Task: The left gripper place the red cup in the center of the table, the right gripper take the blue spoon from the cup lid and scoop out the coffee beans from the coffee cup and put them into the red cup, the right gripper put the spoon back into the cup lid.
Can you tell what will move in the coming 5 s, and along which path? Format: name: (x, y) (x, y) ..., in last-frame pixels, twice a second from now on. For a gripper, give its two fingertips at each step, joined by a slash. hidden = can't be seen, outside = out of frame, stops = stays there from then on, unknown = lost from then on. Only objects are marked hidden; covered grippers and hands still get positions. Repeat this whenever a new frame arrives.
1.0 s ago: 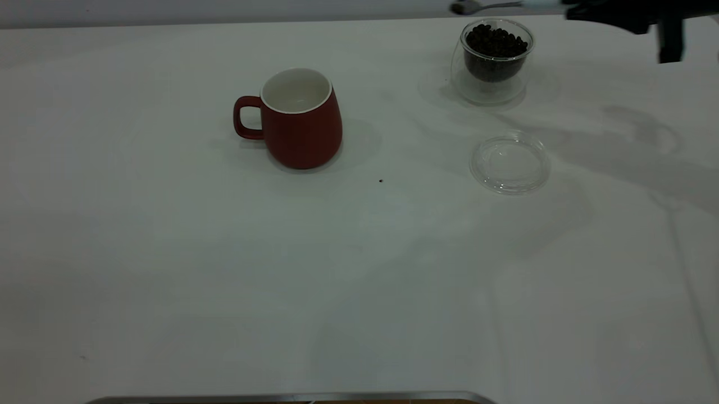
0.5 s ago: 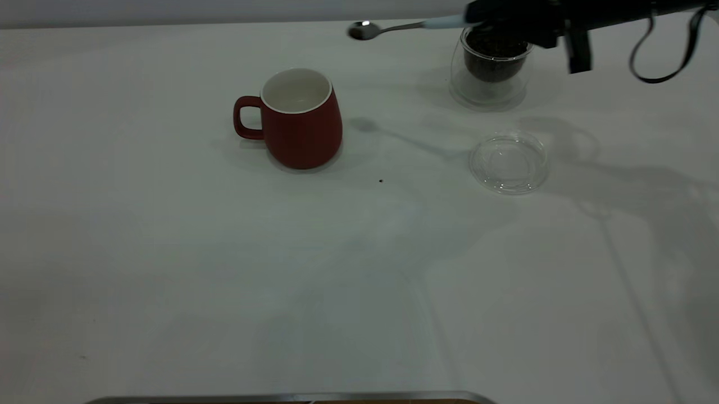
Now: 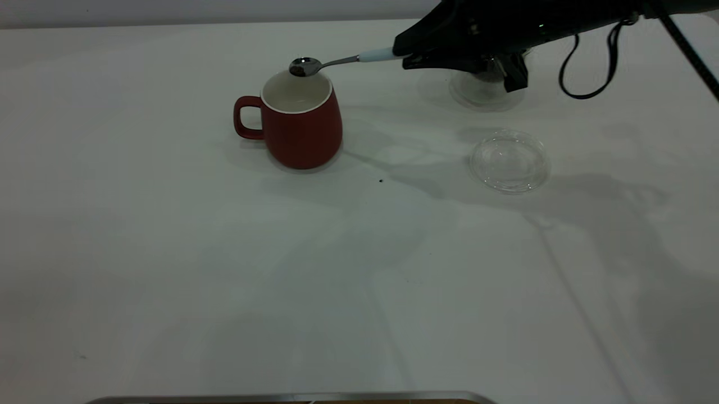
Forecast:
metal spoon with light blue handle: (346, 61) (356, 74) (347, 71) (343, 65) (398, 41) (493, 62) (556, 97) (583, 126) (565, 126) (546, 127) (540, 127)
robot's right gripper: (404, 47)/(409, 55) (409, 65)/(415, 70) (401, 70)/(407, 72) (395, 57)/(400, 60) (460, 26)/(465, 32) (553, 43)/(557, 50) (616, 73)/(621, 80) (642, 103)/(648, 109) (622, 109)/(628, 115) (602, 104)/(607, 109) (596, 112)/(601, 118)

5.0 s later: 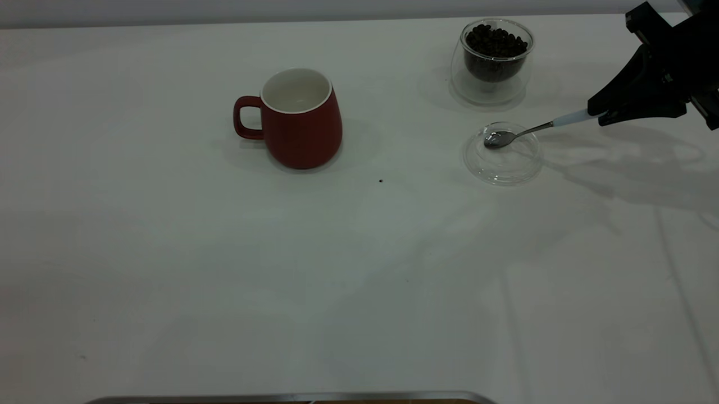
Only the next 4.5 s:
metal spoon with light blue handle: (540, 127) (541, 127) (536, 160) stops
robot's right gripper: (596, 112)/(601, 117) (592, 106)/(605, 120) (594, 113)/(614, 131) outside/(672, 10) outside outside outside outside outside outside

